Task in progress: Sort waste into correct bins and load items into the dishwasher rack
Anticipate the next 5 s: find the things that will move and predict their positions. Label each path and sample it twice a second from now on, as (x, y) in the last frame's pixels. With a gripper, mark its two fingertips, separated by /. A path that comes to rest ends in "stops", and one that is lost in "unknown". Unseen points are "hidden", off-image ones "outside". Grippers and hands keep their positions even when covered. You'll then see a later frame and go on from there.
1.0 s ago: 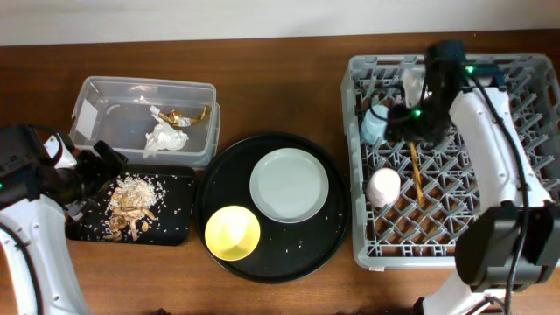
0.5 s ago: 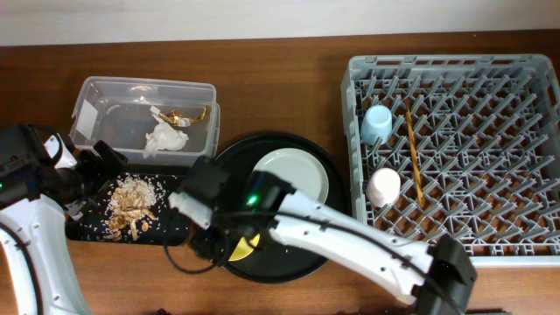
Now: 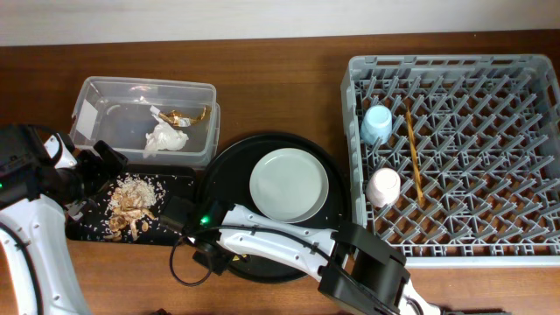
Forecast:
yellow bowl: (233, 233) (280, 181) (374, 80) (392, 80) (403, 91) stops
pale grey plate: (289, 185) (289, 185) (289, 185) (289, 185) (289, 185) (290, 184) (294, 180) (331, 166) (379, 148) (428, 130) (421, 127)
robot's right gripper: (219, 259)/(224, 250) (218, 240)/(218, 240) (404, 43)/(404, 43) (405, 74)/(405, 74) (432, 77)/(437, 80) (277, 172)/(290, 167) (251, 219)/(263, 211) (254, 207)/(265, 198) (257, 205)/(258, 204) (404, 116)/(404, 116) (419, 116)/(419, 116)

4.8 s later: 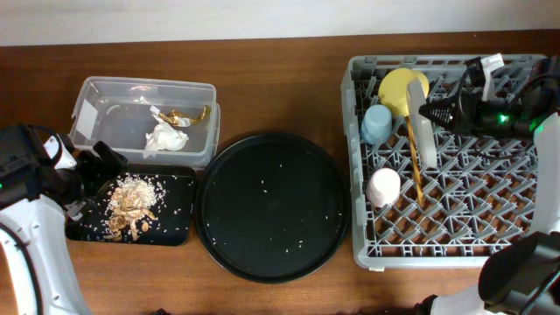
pale grey plate: (422, 123) (418, 135) (415, 147) stops
robot's left gripper: (96, 193)/(126, 159) (96, 193)/(126, 159) (96, 193)/(126, 159) (96, 193)/(126, 159) (96, 193)/(126, 159) (96, 193)/(126, 159) (96, 193)/(126, 159) (96, 193)/(126, 159) (96, 193)/(127, 159) (154, 216)/(199, 208) (150, 201)/(192, 197)
robot's right gripper: (420, 110)/(420, 110) (417, 113)/(417, 114) (422, 111)/(441, 124) (347, 100)/(395, 93) (375, 98)/(431, 90) (465, 208)/(533, 208) (394, 189)/(437, 190) stops

